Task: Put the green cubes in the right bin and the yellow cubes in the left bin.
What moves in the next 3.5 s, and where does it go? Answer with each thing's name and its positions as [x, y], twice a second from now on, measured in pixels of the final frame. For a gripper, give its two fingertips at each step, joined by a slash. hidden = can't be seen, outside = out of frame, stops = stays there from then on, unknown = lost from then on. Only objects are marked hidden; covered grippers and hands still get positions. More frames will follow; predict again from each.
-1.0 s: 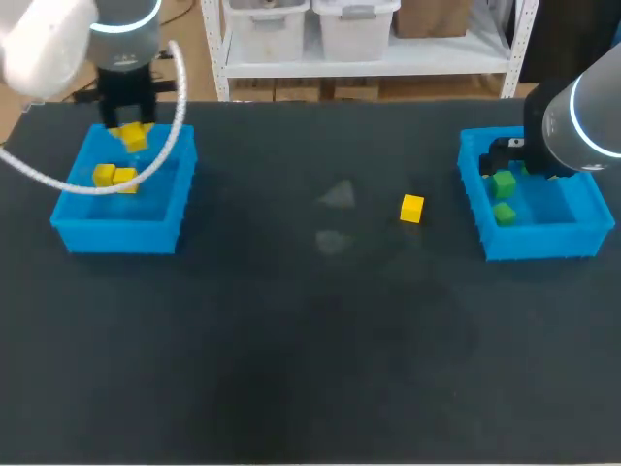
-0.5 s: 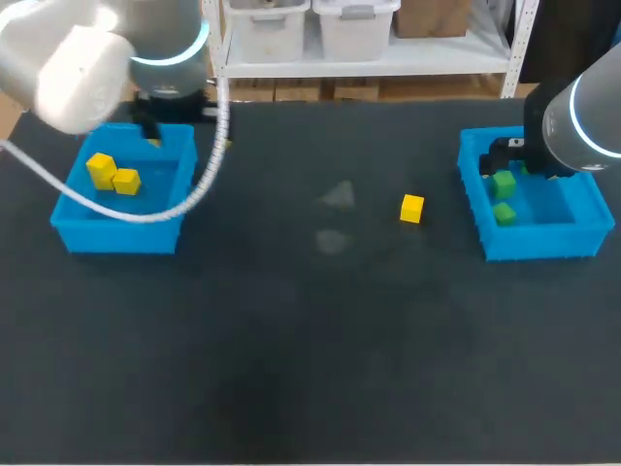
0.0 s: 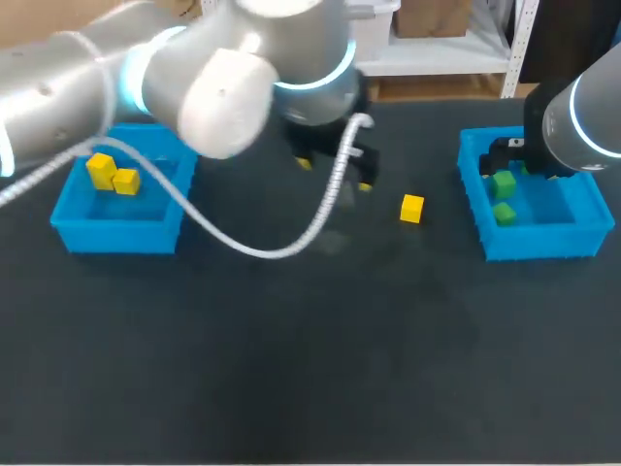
yellow cube: [411, 209] [411, 209] [411, 208] [411, 208] [332, 164] [234, 109] [109, 148] [111, 148]
robot's left gripper: [307, 165]/[357, 185] [381, 186]/[431, 205] [388, 197]/[437, 215] [390, 206]/[422, 219] [361, 160]/[378, 166] [225, 114]/[244, 115] [97, 155]/[117, 151] [99, 155]/[119, 151]

